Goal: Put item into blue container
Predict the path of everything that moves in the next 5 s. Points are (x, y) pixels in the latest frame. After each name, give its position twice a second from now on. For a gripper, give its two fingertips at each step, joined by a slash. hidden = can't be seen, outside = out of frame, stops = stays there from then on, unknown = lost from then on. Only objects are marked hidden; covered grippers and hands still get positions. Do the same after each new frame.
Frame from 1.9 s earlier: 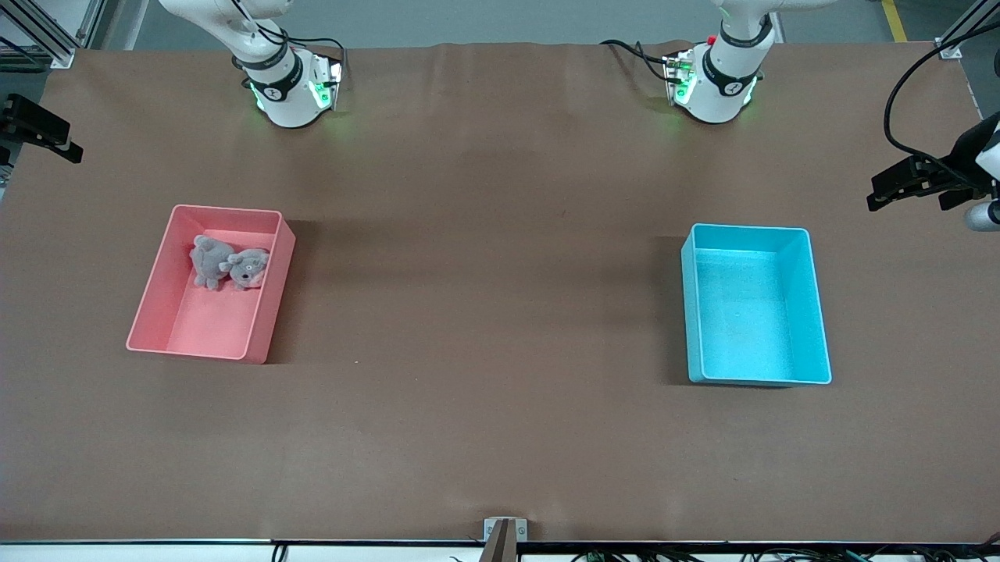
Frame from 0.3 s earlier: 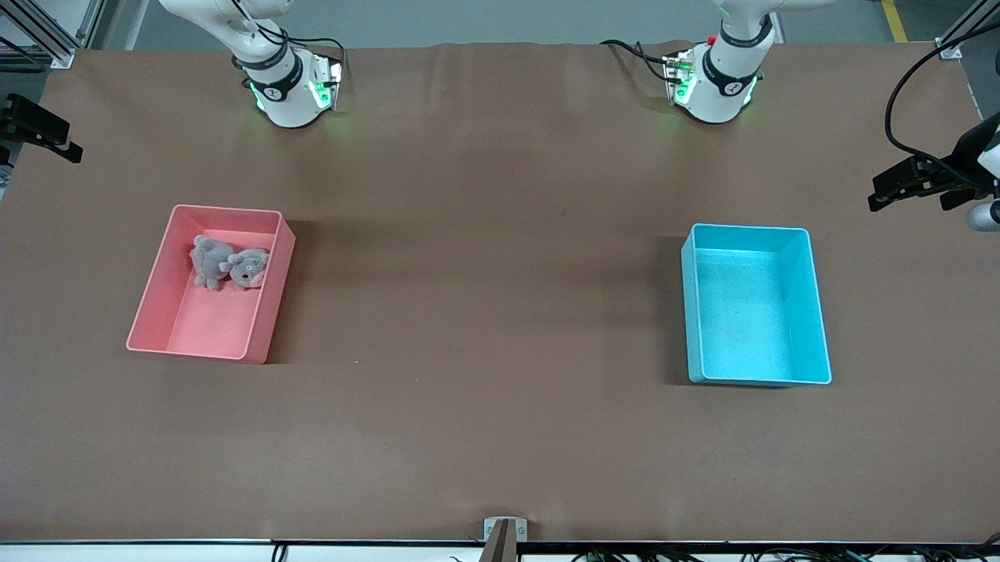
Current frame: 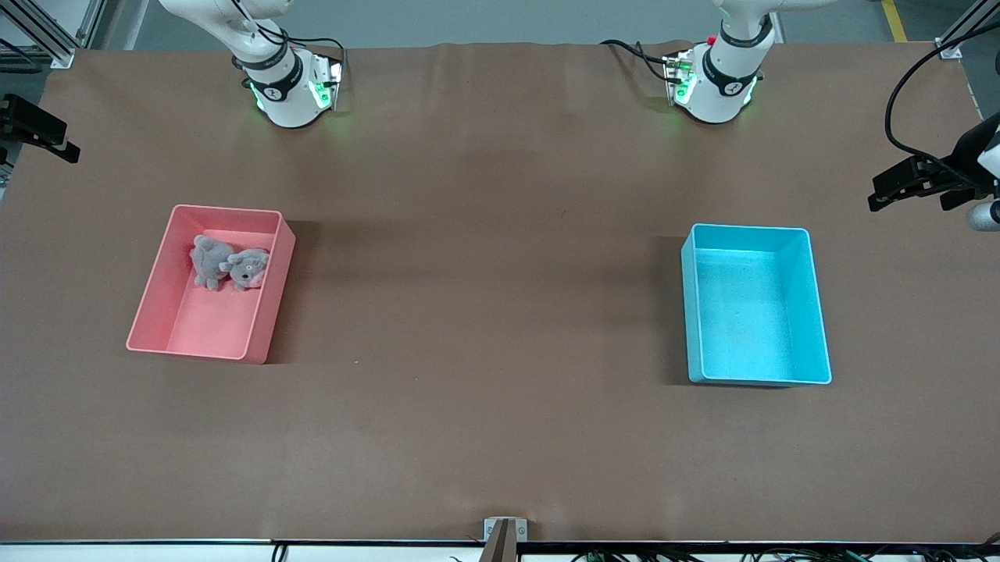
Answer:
grey plush toy: (211, 261) (211, 261) (211, 261) (211, 261) (211, 261) (211, 261) (211, 261) (214, 259) (214, 258) (214, 255) (188, 258)
robot's right gripper: (8, 158)/(76, 157) (23, 196)/(84, 199) (72, 250)/(125, 254) (115, 267)/(160, 273) (164, 260)/(203, 268) (181, 255)/(217, 265) (194, 252)/(229, 264) (200, 253)/(232, 265) (209, 253)/(230, 261) (212, 252)/(224, 257) (182, 256)/(191, 260)

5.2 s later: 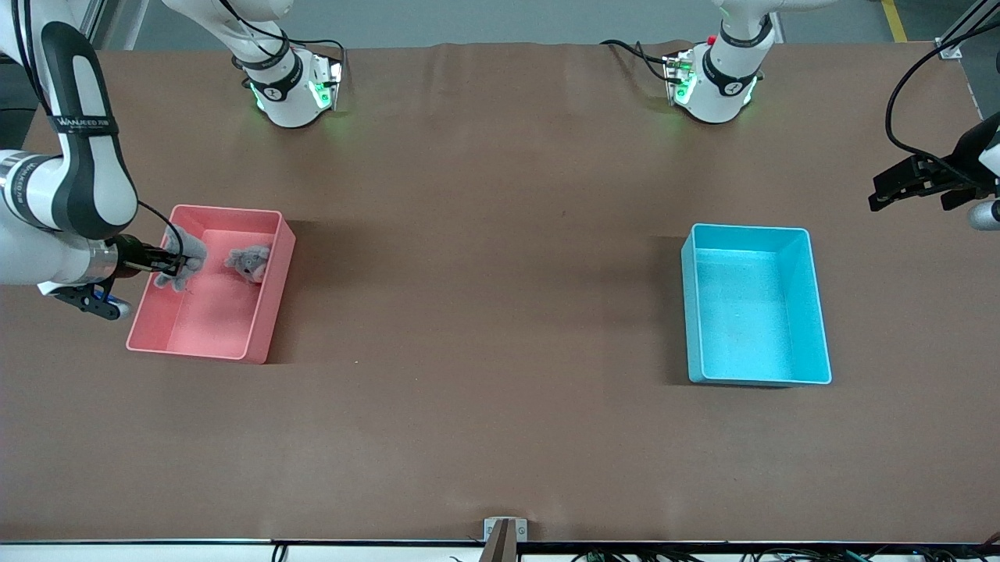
grey plush toy: (180, 259) (247, 257) (336, 271) (435, 285) (483, 290) (487, 291) (483, 296) stops
robot's left gripper: (873, 206)/(940, 205) (875, 208)/(942, 206) (873, 220)/(940, 219) (820, 224)/(885, 230) (799, 246)/(859, 251) (765, 246)/(819, 249) (683, 261)/(735, 263) (599, 284)/(647, 282) (520, 271)/(565, 266) (491, 273)/(532, 267) (471, 287)/(512, 279)
robot's right gripper: (177, 256)/(186, 259) (236, 254)/(245, 259) (333, 271)/(341, 278) (443, 280)/(449, 288) (486, 283)/(491, 290) (481, 281)/(493, 300) (441, 294)/(471, 324) (341, 302)/(377, 331) (252, 285)/(291, 308) (201, 270)/(238, 286) (211, 254)/(241, 271)

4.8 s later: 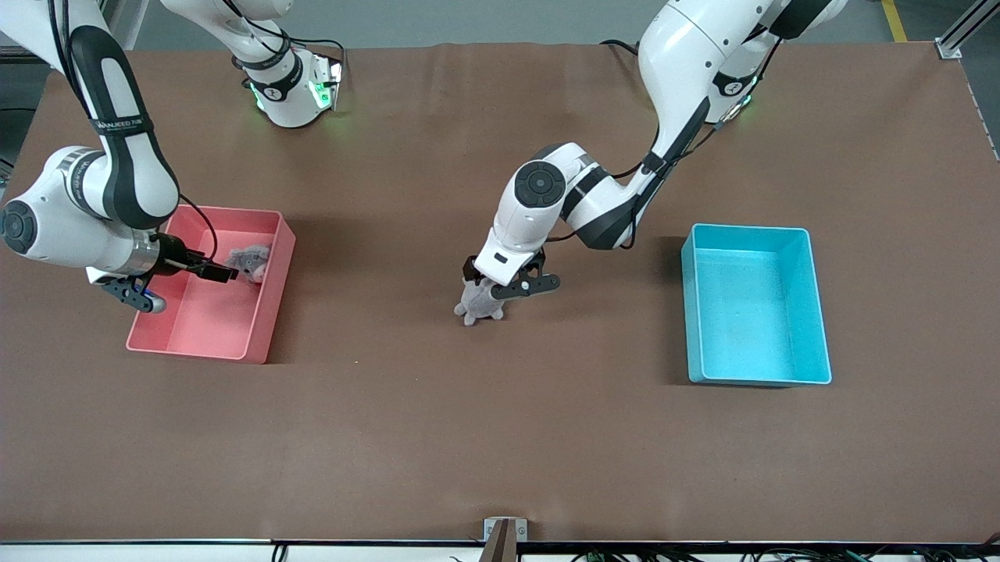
grey plush toy: (481, 298) (481, 298) (481, 298) (481, 299) (481, 300) (490, 302) (552, 302) (680, 283) (763, 291) (764, 297) (765, 303)
grey and white plush toy: (248, 262) (249, 262) (251, 262) (254, 258) (258, 254) (258, 253) (256, 254) (238, 256) (251, 259) (377, 275) (471, 289)
robot's left gripper: (477, 281)/(518, 274) (464, 291)/(504, 283) (471, 291)/(510, 286) (473, 292)/(507, 287) (481, 292)/(492, 291) (483, 295)/(490, 294) (549, 295)/(556, 295) (686, 268)/(695, 268) (773, 280)/(781, 280) (780, 295)/(788, 295) (773, 299)/(780, 299)
robot's right gripper: (202, 257)/(234, 273) (223, 252)/(250, 269) (231, 250)/(256, 269) (243, 249)/(269, 268) (252, 251)/(275, 267) (261, 254)/(273, 263) (264, 255)/(271, 260) (235, 260)/(242, 265) (249, 261)/(257, 268) (395, 276)/(402, 284) (470, 290)/(476, 299)

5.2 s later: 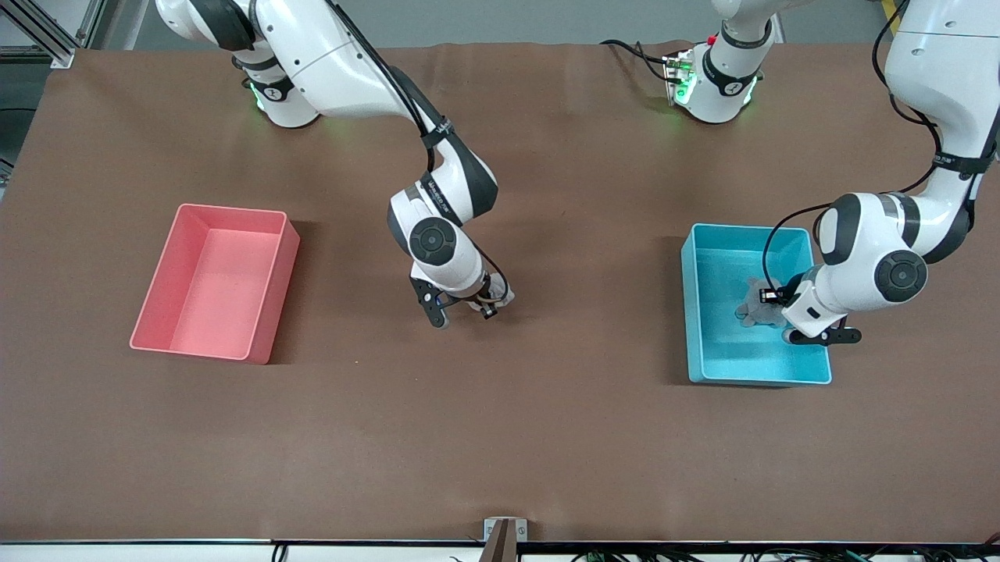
grey and white plush toy: (491, 293) (495, 303) (497, 308) (497, 308) (497, 308) (497, 308) (497, 308) (497, 310) (496, 311) (495, 314) (495, 319)
robot's left gripper: (769, 300)/(777, 300) (761, 302)/(787, 301) (725, 289)/(773, 287) (622, 274)/(670, 267) (522, 277)/(565, 265) (477, 293)/(518, 285) (467, 304)/(508, 300) (480, 317)/(522, 317) (478, 317)/(518, 318) (477, 319)/(516, 320) (488, 323)/(502, 324)
robot's right gripper: (483, 293)/(488, 302) (473, 294)/(489, 320) (399, 298)/(431, 330) (257, 303)/(303, 321) (119, 289)/(172, 294) (105, 287)/(159, 292) (104, 289)/(158, 294) (93, 289)/(148, 293) (81, 266)/(137, 270) (47, 206)/(107, 210) (41, 174)/(104, 176)

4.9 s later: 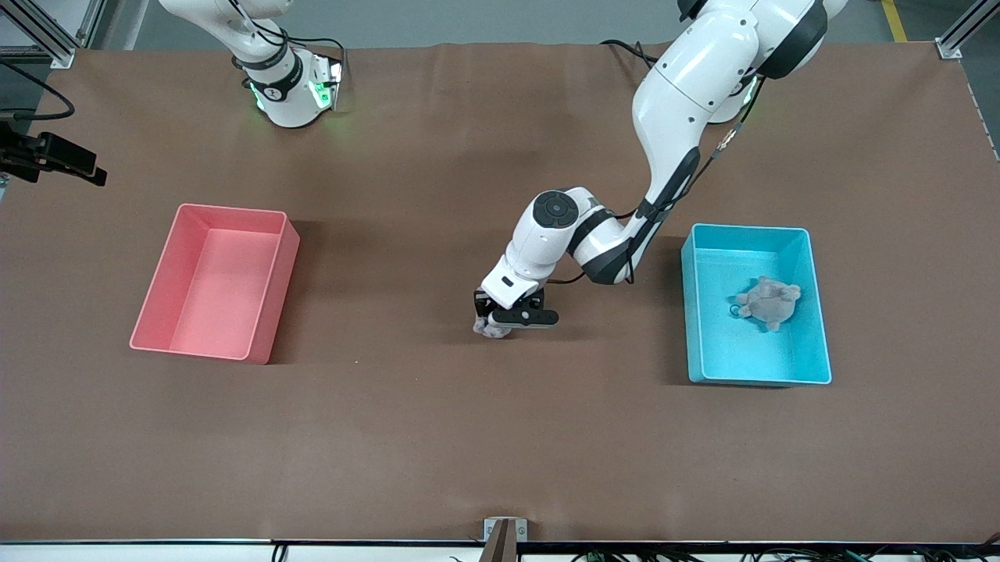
grey and white plush toy: (495, 318) (496, 322) (531, 335) (608, 317) (692, 305) (726, 304) (735, 306) (735, 306) (727, 307) stops
robot's left gripper: (486, 323)/(505, 323) (491, 324)/(502, 325) (526, 339)/(536, 339) (595, 314)/(606, 315) (696, 303)/(708, 304) (746, 313)/(756, 315) (736, 310)/(745, 313) (733, 312)/(744, 315) (744, 309)/(787, 320) (811, 278)/(868, 285) (835, 228)/(898, 231)
robot's right gripper: (41, 176)/(103, 179) (38, 170)/(102, 173) (24, 154)/(91, 157) (27, 146)/(95, 147) (28, 138)/(96, 138) (22, 137)/(90, 138) (17, 147)/(87, 144) (20, 148)/(89, 144) (25, 148)/(93, 143) stops

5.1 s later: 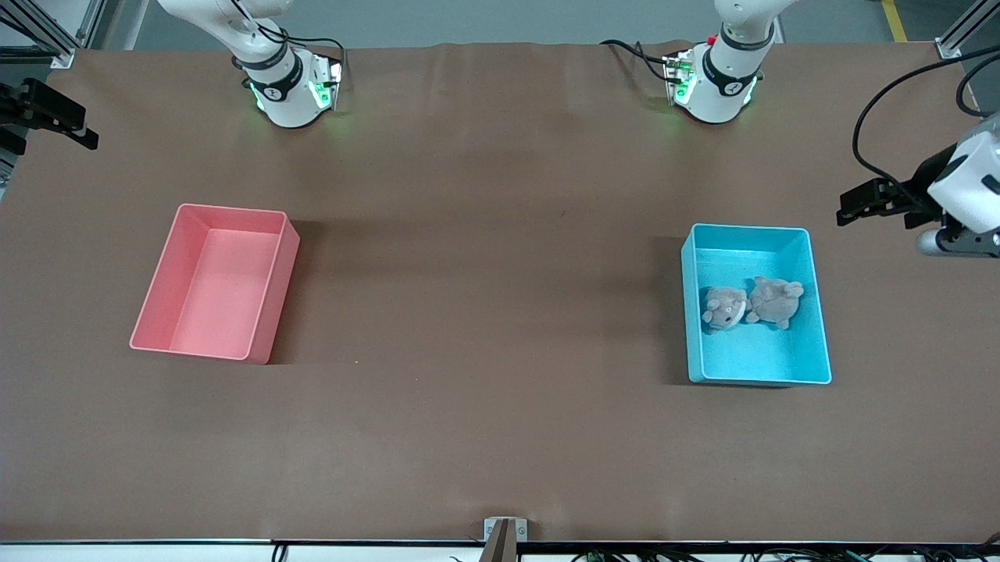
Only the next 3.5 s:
robot's left gripper: (840, 221)/(902, 224) (862, 203)/(925, 199) (878, 216)/(940, 212) (887, 220)/(948, 215) (896, 229)/(958, 224) (891, 232)/(956, 226) stops

